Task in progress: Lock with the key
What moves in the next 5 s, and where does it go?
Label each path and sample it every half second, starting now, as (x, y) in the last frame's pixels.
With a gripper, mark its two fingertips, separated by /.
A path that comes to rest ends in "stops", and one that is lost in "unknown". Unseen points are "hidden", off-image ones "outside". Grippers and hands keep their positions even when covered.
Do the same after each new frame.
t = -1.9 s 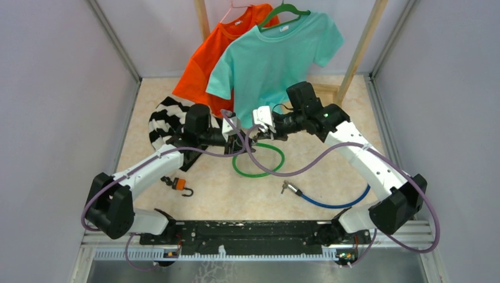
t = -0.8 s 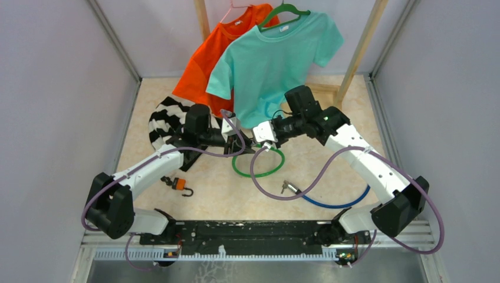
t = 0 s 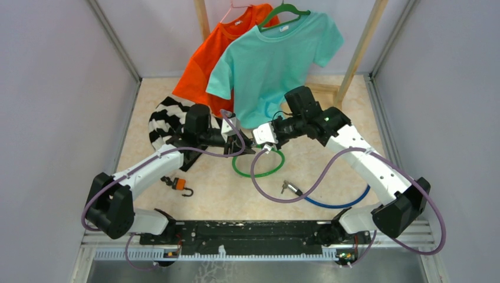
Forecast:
silver keys for green lock: hidden hidden hidden hidden (257, 142) (258, 143) (259, 144) (262, 143) (268, 139) (275, 134) (278, 138)
robot's left gripper: (256, 147)/(256, 152) (256, 148)/(256, 153) (257, 148)/(256, 153) (257, 148)/(256, 153) (257, 148)/(256, 153) (256, 151)/(255, 156) (256, 152)/(255, 157) (256, 152)/(255, 157) (256, 152)/(255, 157) (255, 150)/(255, 156) (235, 124)/(236, 126)
robot's right gripper: (259, 138)/(258, 137) (259, 138)/(259, 137) (260, 138)/(259, 136) (260, 137)/(260, 136) (261, 137)/(261, 136) (269, 122)/(269, 122) (266, 140)/(265, 126) (258, 145)/(257, 136) (257, 142)/(257, 141) (277, 115)/(277, 114) (282, 141)/(282, 141)

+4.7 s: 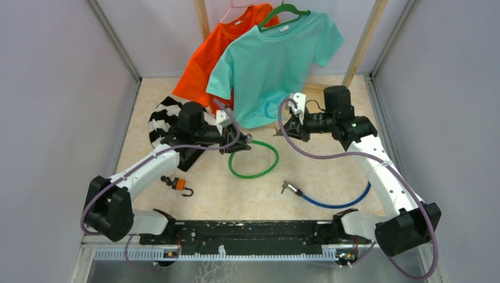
green cable lock: (253, 158) (249, 155) (245, 154) (245, 158) stops
silver keys for green lock: (278, 132) (279, 143) (278, 152) (271, 158) (257, 172) (250, 174) (247, 174) (244, 173) stops
robot's left gripper: (250, 142)/(251, 147) (230, 128)/(231, 127) (231, 132)/(233, 130) (226, 138)/(234, 132) (220, 134)/(231, 135) (204, 116)/(220, 125) (189, 109)/(206, 119) (192, 110)/(208, 122) (201, 116)/(215, 131) (242, 144)/(246, 165) (294, 179)/(286, 197)
robot's right gripper: (279, 132)/(279, 131) (282, 145)/(282, 144) (280, 152)/(280, 151) (272, 157)/(272, 156) (257, 173)/(257, 172) (251, 176)/(251, 175) (248, 173)/(248, 173) (247, 170)/(251, 158) (303, 138)/(314, 126) (314, 165)/(324, 154) (323, 166)/(336, 157)

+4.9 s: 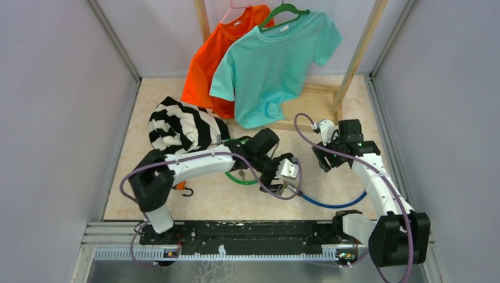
blue cable lock: (334, 180) (332, 178) (330, 177) (329, 174) (327, 172) (325, 170) stops
robot's left gripper: (288, 174)/(282, 194) (303, 188)/(296, 198) (293, 191)/(288, 195) (291, 161)/(281, 166) (292, 147)/(279, 163) (281, 151)/(286, 170) (276, 163)/(287, 175) (282, 156)/(293, 167) (285, 150)/(295, 161) (283, 153)/(289, 162) (278, 147)/(286, 156)
robot's right gripper: (321, 165)/(334, 157) (328, 167)/(341, 159) (332, 168)/(345, 161) (334, 169)/(348, 162) (348, 155)/(363, 151) (331, 151)/(344, 147) (327, 150)/(338, 146) (328, 150)/(339, 146) (327, 150)/(338, 145) (327, 150)/(338, 146) (333, 152)/(345, 149)

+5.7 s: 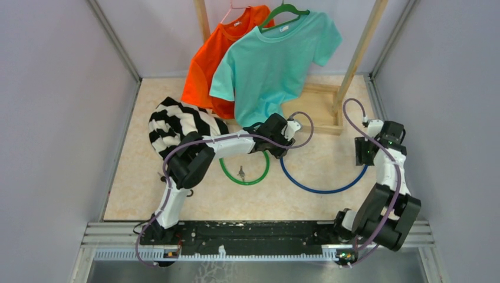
blue cable lock: (324, 166) (324, 166) (324, 166) (324, 165) (318, 164) (303, 165) (295, 167) (288, 166) (284, 165) stops
robot's left gripper: (280, 148)/(285, 155) (280, 148)/(285, 155) (280, 148)/(286, 155) (280, 150)/(285, 155) (281, 149)/(285, 153) (275, 150)/(278, 152) (276, 145)/(279, 148) (276, 141)/(279, 143) stops
robot's right gripper: (358, 162)/(372, 161) (365, 160)/(377, 161) (364, 158)/(371, 159) (366, 158)/(367, 158) (361, 141)/(362, 141) (328, 141)/(329, 141) (313, 145)/(313, 144) (300, 149)/(301, 149) (294, 150)/(295, 149) stops

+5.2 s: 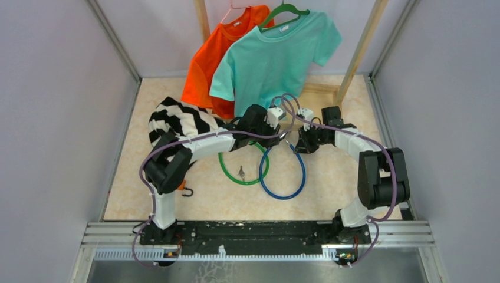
blue cable lock: (283, 167) (283, 167) (282, 167) (282, 166) (281, 165) (281, 164) (281, 163) (282, 160) (285, 157) (287, 155) (291, 148)
silver keys for blue lock: (288, 131) hidden hidden hidden hidden hidden hidden (283, 127) (282, 122) (283, 121) (287, 115)
robot's right gripper: (294, 151)/(295, 151) (294, 152)/(295, 151) (294, 149)/(294, 149) (292, 147)/(293, 147) (290, 146)/(291, 146) (287, 150)/(292, 147) (288, 154)/(289, 154) (290, 146)/(290, 145) (292, 145)/(293, 144) (293, 144)/(294, 143) (297, 137)/(298, 136)

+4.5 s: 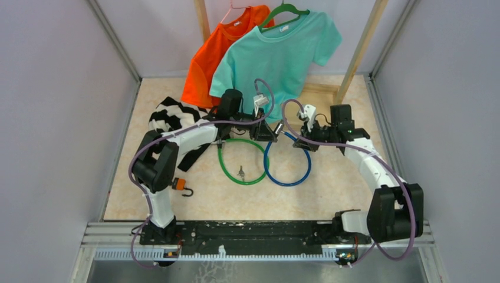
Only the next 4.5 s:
silver keys for blue lock: (283, 121) (287, 115) (286, 120) (286, 124) (292, 134) (295, 140) stops
robot's left gripper: (277, 138)/(277, 140) (281, 133)/(282, 136) (281, 137)/(281, 141) (279, 138)/(279, 142) (282, 144)/(282, 148) stops
robot's right gripper: (293, 144)/(294, 143) (298, 136)/(298, 135) (298, 142)/(299, 141) (295, 144)/(295, 143) (294, 152)/(295, 148) (292, 157)/(298, 143) (295, 143)/(302, 129) (295, 136)/(300, 130) (295, 135)/(297, 133) (296, 134)/(296, 133)

